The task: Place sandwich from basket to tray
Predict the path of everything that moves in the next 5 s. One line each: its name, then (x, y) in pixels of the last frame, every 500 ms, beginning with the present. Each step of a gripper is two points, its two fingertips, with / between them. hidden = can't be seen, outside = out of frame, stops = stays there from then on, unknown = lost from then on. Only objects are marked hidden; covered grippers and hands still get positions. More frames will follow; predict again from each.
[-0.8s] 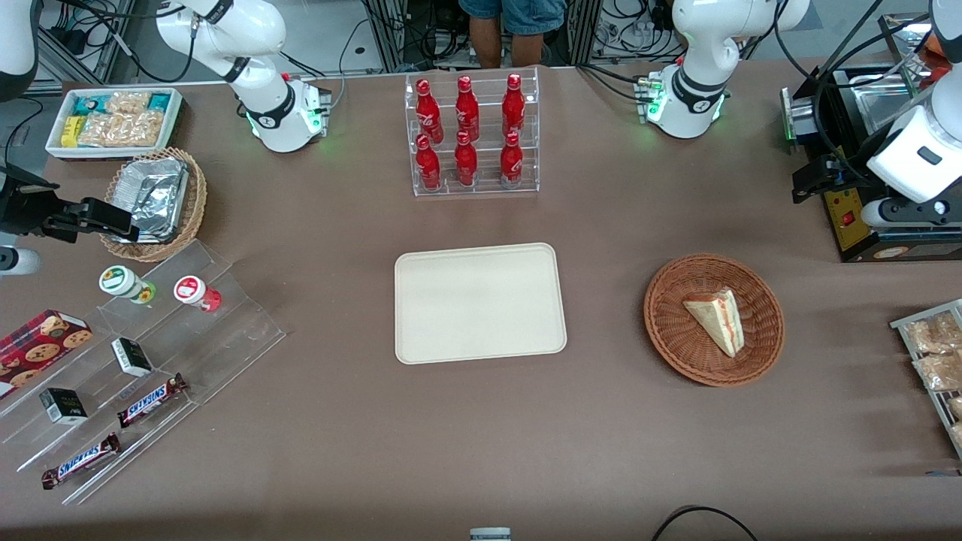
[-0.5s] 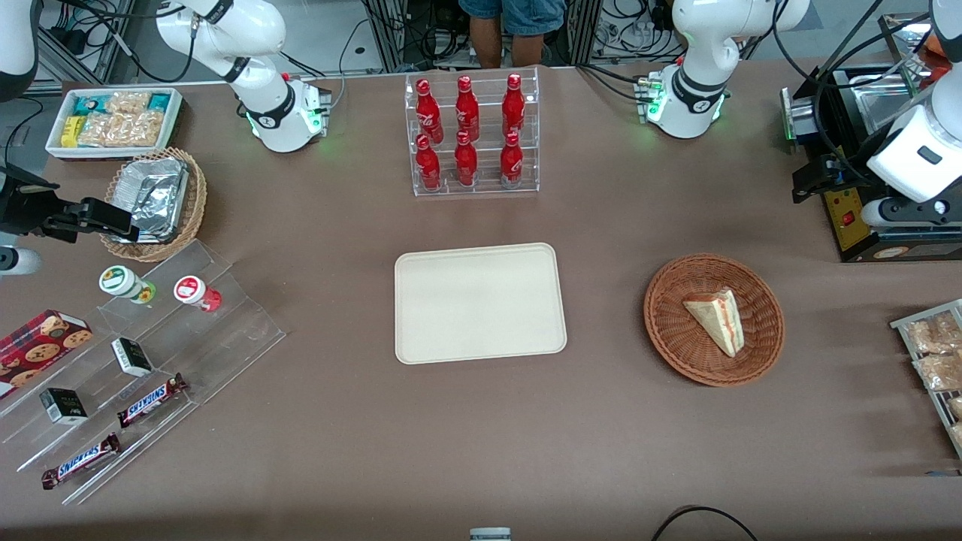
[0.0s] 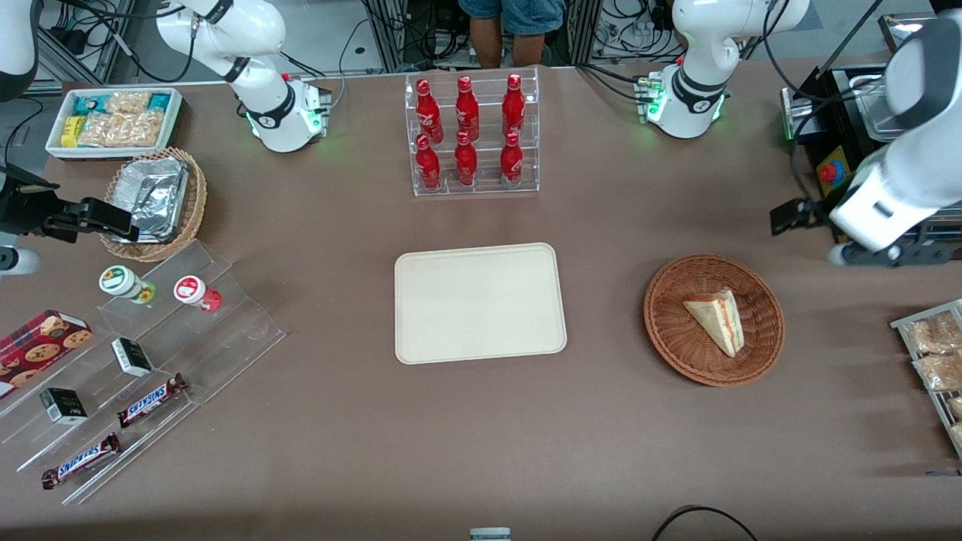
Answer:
triangular sandwich: (719, 319) (719, 319) (719, 319) (719, 319) (719, 319) (719, 319) (718, 319) (712, 320) (637, 320) (562, 320) (516, 317)
gripper: (776, 230)/(832, 229) (745, 275)/(795, 274) (729, 297)/(774, 293) (722, 313)/(758, 292) (717, 312)/(749, 289) (706, 314)/(738, 292) (710, 311)/(726, 301) (715, 305)/(723, 302) (657, 305)/(664, 304) (568, 301)/(575, 301) (490, 290)/(497, 289)

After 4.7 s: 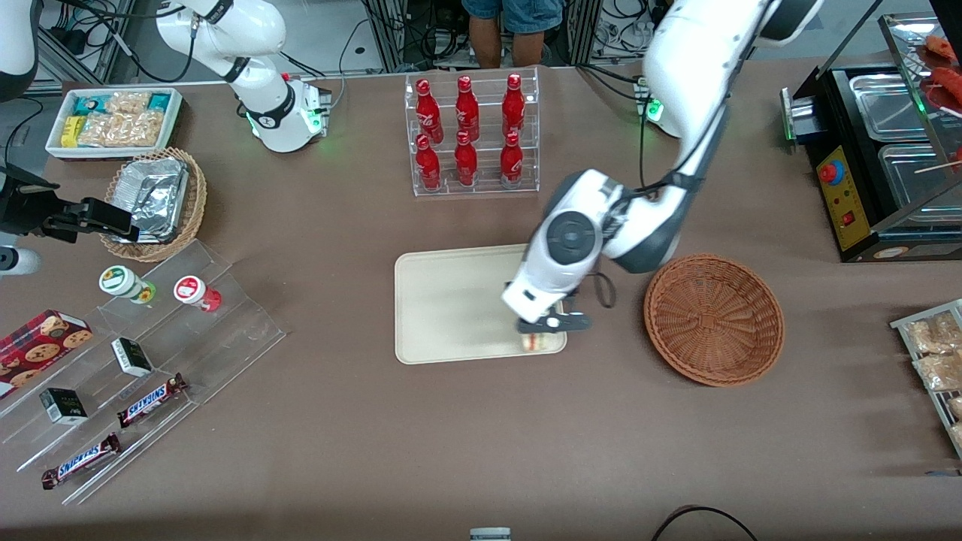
triangular sandwich: (531, 320) (505, 315) (479, 309) stops
gripper: (535, 298)/(542, 298) (473, 289)/(479, 289) (473, 290)/(479, 289) (477, 291)/(484, 291) (478, 292)/(485, 291) (471, 294)/(492, 291) (456, 292)/(497, 286) (505, 295)/(552, 291) (612, 306)/(664, 306) (701, 290)/(755, 291) (738, 248)/(795, 246)

